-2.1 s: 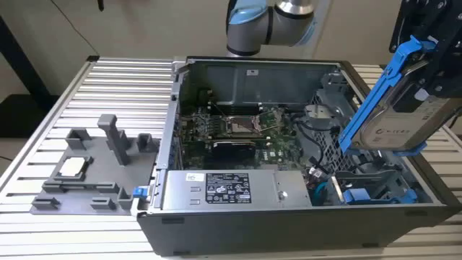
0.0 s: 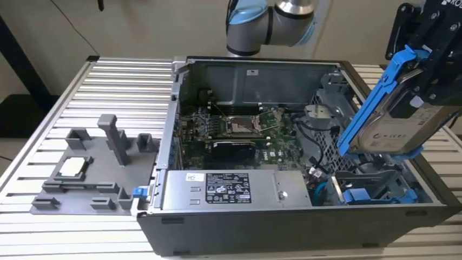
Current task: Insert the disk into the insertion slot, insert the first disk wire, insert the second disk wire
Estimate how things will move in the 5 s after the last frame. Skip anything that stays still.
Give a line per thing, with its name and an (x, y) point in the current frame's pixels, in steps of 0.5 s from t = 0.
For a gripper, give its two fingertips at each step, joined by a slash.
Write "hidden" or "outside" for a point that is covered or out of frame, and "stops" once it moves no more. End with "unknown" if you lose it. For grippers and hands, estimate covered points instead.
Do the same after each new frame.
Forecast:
hard disk in blue caddy: (408, 110) (405, 116) (403, 121) (401, 127) (401, 131) (399, 135) (398, 138) (397, 142) (396, 145) (395, 148) (393, 152)
gripper: (388, 103)/(398, 115) (386, 107)/(396, 120) (384, 113)/(394, 125) (383, 118)/(393, 130) (384, 122)/(393, 134) (384, 125)/(393, 138) (382, 128)/(391, 140) (382, 131)/(390, 144) (381, 134)/(390, 147) (382, 137)/(391, 150) (381, 141)/(389, 154)

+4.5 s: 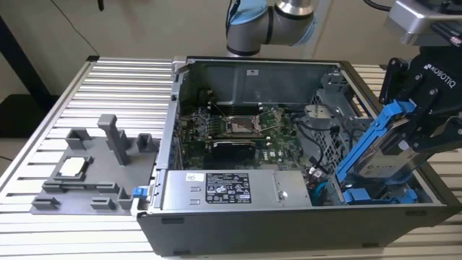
hard disk in blue caddy: (395, 148) (393, 152) (391, 155) (389, 160) (386, 163) (384, 166) (383, 168) (371, 182) (360, 196) stops
gripper: (382, 137)/(391, 150) (381, 141)/(389, 154) (379, 145)/(387, 158) (376, 149)/(384, 162) (373, 153)/(381, 165) (369, 156)/(376, 169) (367, 158)/(374, 171) (367, 158)/(374, 171) (366, 156)/(376, 173) (369, 152)/(380, 169) (368, 146)/(378, 163)

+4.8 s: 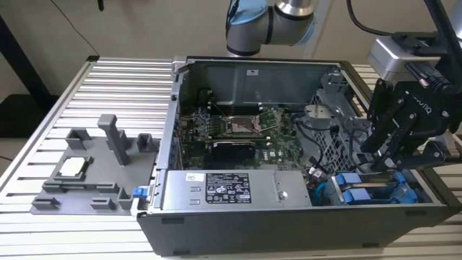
gripper: (370, 149)/(380, 167) (366, 141)/(375, 158) (367, 134)/(375, 151) (372, 133)/(381, 150) (382, 133)/(391, 150) (392, 132)/(402, 149) (398, 132)/(407, 149) (396, 131)/(406, 148) (396, 131)/(405, 148) (397, 132)/(404, 146) (399, 137)/(402, 142)

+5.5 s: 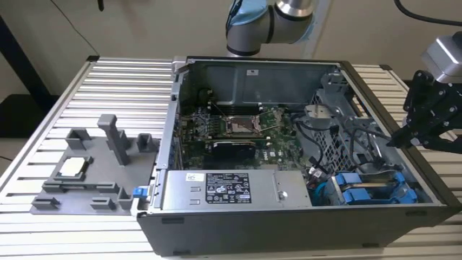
black disk cable: (363, 140) (363, 142) (364, 143) (363, 144) (364, 146) (364, 147) stops
gripper: (399, 137)/(402, 142) (399, 137)/(402, 142) (402, 144)/(405, 149) (397, 148)/(400, 153) (398, 152)/(401, 158) (398, 156)/(401, 161) (394, 158)/(397, 163) (393, 160)/(396, 165) (392, 160)/(396, 165) (389, 161)/(392, 166) (388, 163)/(391, 168)

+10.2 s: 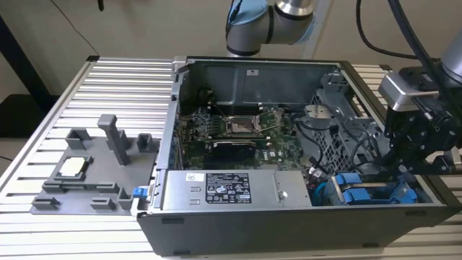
gripper: (389, 161)/(395, 170) (397, 153)/(403, 162) (402, 148)/(408, 157) (401, 147)/(408, 156) (396, 141)/(403, 150) (388, 132)/(394, 139) (380, 123)/(385, 130) (373, 115)/(378, 122) (370, 115)/(375, 122) (364, 116)/(369, 123) (359, 117)/(364, 124)

